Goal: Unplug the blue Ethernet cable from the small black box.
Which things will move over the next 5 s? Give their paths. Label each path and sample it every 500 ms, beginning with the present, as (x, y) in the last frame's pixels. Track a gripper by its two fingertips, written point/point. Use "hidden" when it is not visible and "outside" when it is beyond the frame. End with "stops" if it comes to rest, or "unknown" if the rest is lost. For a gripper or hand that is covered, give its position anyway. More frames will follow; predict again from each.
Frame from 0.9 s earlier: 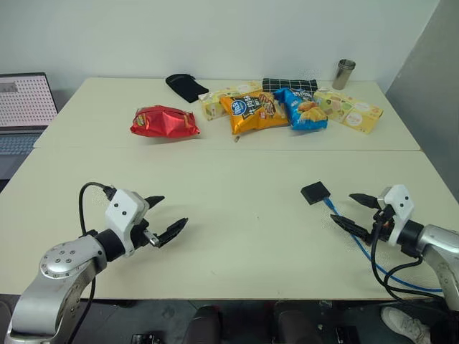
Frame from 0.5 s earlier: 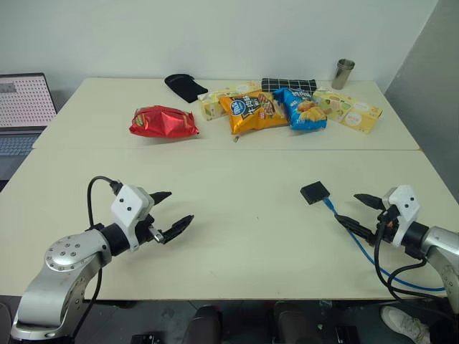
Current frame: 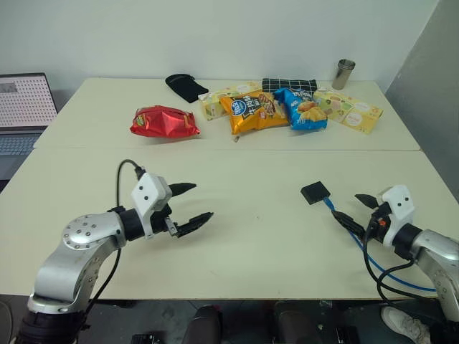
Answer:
small black box: (316, 193) (316, 193) (316, 193) (280, 195) (241, 196) (237, 199) (234, 201) (231, 205) (232, 209) (232, 209) (229, 214)
blue Ethernet cable: (382, 269) (382, 269) (382, 269) (366, 248) (349, 226) (344, 226) (339, 226) (337, 227) (341, 229) (341, 230) (341, 233)
left gripper: (196, 185)/(214, 213) (212, 195)/(222, 226) (227, 205)/(231, 240) (226, 199)/(232, 224) (229, 190)/(236, 207) (230, 194)/(235, 207) (231, 198)/(234, 207) (231, 204)/(233, 210) (232, 207)/(234, 214) (232, 208)/(234, 214) (229, 212)/(231, 219)
right gripper: (355, 195)/(331, 211) (342, 197)/(328, 207) (328, 200)/(324, 204) (293, 191)/(292, 196) (255, 182)/(256, 191) (257, 184)/(259, 199) (260, 186)/(261, 208) (257, 188)/(257, 212) (248, 194)/(245, 212) (246, 198)/(244, 211) (249, 203)/(247, 208)

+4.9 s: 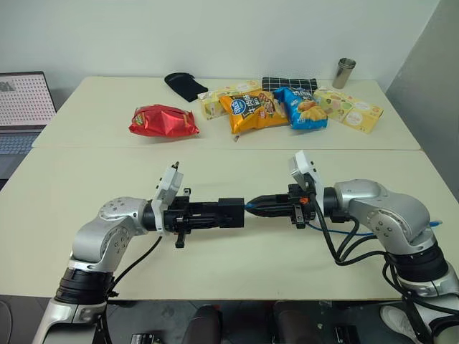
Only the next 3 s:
small black box: (231, 213) (223, 216) (212, 211) (194, 187) (175, 174) (162, 174) (161, 175)
left gripper: (231, 211)/(233, 218) (223, 215)/(224, 222) (212, 210)/(214, 217) (193, 187)/(197, 192) (173, 175)/(179, 177) (155, 180)/(168, 182) (140, 199)/(161, 204)
right gripper: (247, 204)/(245, 209) (257, 200)/(256, 204) (268, 183)/(266, 187) (267, 173)/(262, 189) (251, 174)/(244, 199) (239, 175)/(232, 200) (248, 180)/(240, 203)

